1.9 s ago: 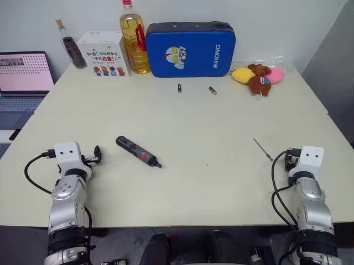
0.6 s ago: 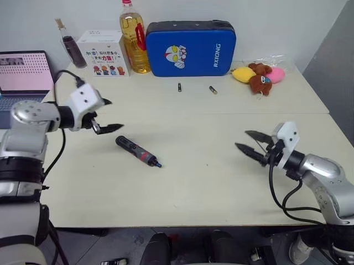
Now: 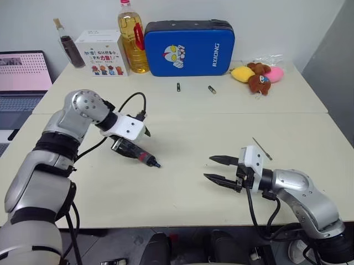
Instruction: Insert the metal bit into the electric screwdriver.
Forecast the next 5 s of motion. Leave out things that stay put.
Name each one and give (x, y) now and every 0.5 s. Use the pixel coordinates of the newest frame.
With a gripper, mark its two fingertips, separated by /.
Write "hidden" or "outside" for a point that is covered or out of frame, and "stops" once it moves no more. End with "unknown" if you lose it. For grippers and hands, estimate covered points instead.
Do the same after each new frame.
black electric screwdriver: (138, 152) (138, 152) (138, 152) (138, 152) (138, 152) (138, 152) (140, 152) (172, 120) (180, 118) (179, 124) (184, 121)
left gripper: (136, 158)/(150, 136) (141, 165)/(159, 146) (139, 169)/(156, 148) (141, 170)/(156, 150) (136, 167)/(152, 149) (139, 166)/(151, 151) (145, 164)/(152, 153) (180, 119)/(174, 109) (188, 113)/(177, 105) (187, 116)/(174, 113) (192, 112)/(179, 109)
right gripper: (204, 174)/(209, 158) (195, 179)/(201, 161) (192, 187)/(201, 161) (191, 187)/(201, 160) (191, 187)/(201, 160) (191, 186)/(201, 159) (192, 184)/(203, 158) (201, 126)/(218, 108) (213, 115)/(233, 99) (233, 122)/(253, 108) (255, 142)/(270, 129)

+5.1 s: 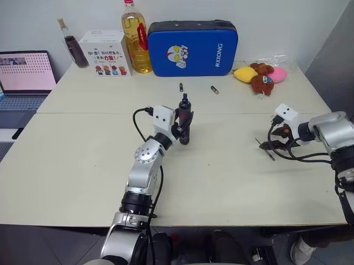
black electric screwdriver: (185, 120) (182, 113) (182, 121) (182, 120) (184, 121) (180, 120) (184, 120) stops
long metal bit: (263, 150) (263, 150) (265, 150) (264, 149) (234, 124) (206, 63) (197, 62) (190, 66) (191, 69) (192, 72) (191, 73)
left gripper: (194, 112)/(180, 108) (191, 105)/(178, 101) (191, 112)/(178, 109) (192, 111)/(178, 108) (193, 112)/(179, 109) (189, 111)/(175, 108) (193, 111)/(180, 107) (196, 112)/(183, 108) stops
right gripper: (259, 146)/(273, 134) (254, 153)/(264, 145) (262, 150)/(265, 147) (260, 150)/(264, 147) (232, 124)/(234, 121) (204, 66)/(206, 63) (196, 66)/(199, 62) (189, 69)/(192, 66) (190, 72)/(193, 68) (191, 75)/(194, 71) (189, 76)/(192, 72)

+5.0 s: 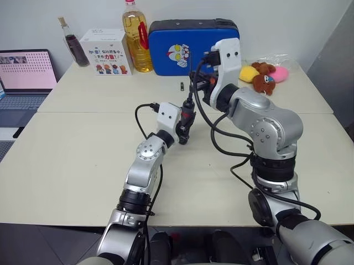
long metal bit: (191, 73) (191, 73) (198, 73) (192, 73) (193, 73) (193, 73) (192, 73) (189, 74) (189, 75) (192, 76) (195, 77)
right gripper: (189, 76)/(192, 72) (190, 77)/(192, 73) (195, 78)/(197, 75) (190, 78)/(192, 75) (190, 78)/(192, 76) (190, 78)/(192, 76) (190, 78)/(192, 75) (188, 84)/(190, 82) (188, 85)/(191, 82) (190, 86)/(192, 83) (191, 88)/(194, 85)

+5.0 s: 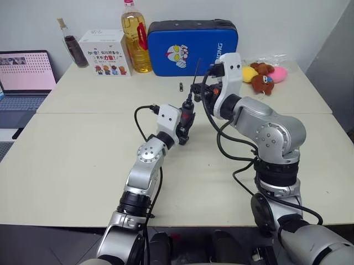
right gripper: (191, 88)/(194, 85) (192, 87)/(195, 84) (194, 87)/(196, 83) (194, 87)/(196, 84) (194, 87)/(197, 84) (194, 87)/(197, 84) (194, 87)/(197, 84) (194, 86)/(197, 83) (190, 99)/(196, 86) (189, 99)/(196, 86) (191, 95)/(205, 86)

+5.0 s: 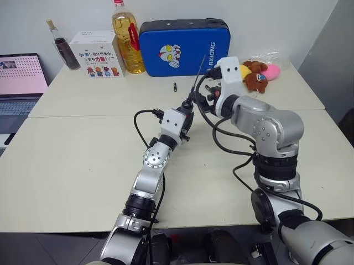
black electric screwdriver: (185, 119) (184, 119) (182, 118) (182, 118) (182, 118) (181, 118) (181, 118) (180, 117) (169, 116) (127, 124) (128, 140)
long metal bit: (199, 75) (196, 73) (194, 72) (194, 72) (192, 75) (193, 75) (191, 76) (189, 75) (184, 79) (162, 103) (167, 135)
left gripper: (194, 113)/(181, 108) (193, 112)/(180, 107) (191, 110)/(178, 106) (191, 110)/(178, 106) (191, 110)/(178, 106) (190, 110)/(178, 106) (190, 110)/(177, 106) (190, 110)/(176, 106) (179, 110)/(167, 105) (141, 122)/(135, 112) (140, 144)/(137, 130)
right gripper: (191, 95)/(205, 86) (186, 91)/(192, 87) (184, 83)/(187, 81) (180, 80)/(183, 78) (185, 83)/(187, 80) (187, 83)/(189, 80) (185, 85)/(188, 82) (185, 83)/(188, 80) (208, 82)/(213, 75) (228, 144)/(241, 121) (221, 165)/(232, 140)

